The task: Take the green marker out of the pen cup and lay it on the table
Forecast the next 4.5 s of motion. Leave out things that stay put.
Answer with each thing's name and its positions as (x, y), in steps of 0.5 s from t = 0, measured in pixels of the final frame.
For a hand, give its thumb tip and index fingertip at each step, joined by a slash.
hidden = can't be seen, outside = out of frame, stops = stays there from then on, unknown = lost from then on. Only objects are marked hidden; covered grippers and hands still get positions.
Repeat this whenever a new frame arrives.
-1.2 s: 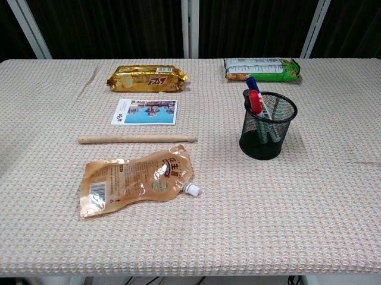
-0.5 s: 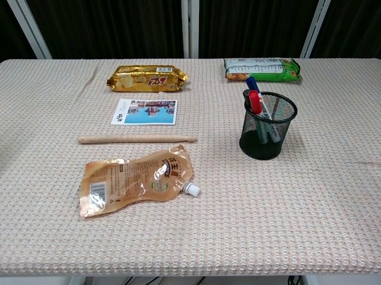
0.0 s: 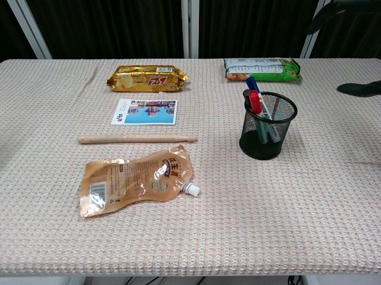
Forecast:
green marker with red cap: (258, 116) (258, 116) (258, 116) (259, 117) (261, 118) (263, 109) (279, 79) (363, 9) (360, 82) (333, 138)
right five-fingered robot hand: (338, 88)/(308, 33) (281, 104)/(261, 70) (266, 108)/(251, 84) (262, 109)/(250, 90) (263, 110)/(254, 95) (268, 103)/(262, 88) (273, 92)/(269, 77) outside (372, 96)/(371, 84) outside

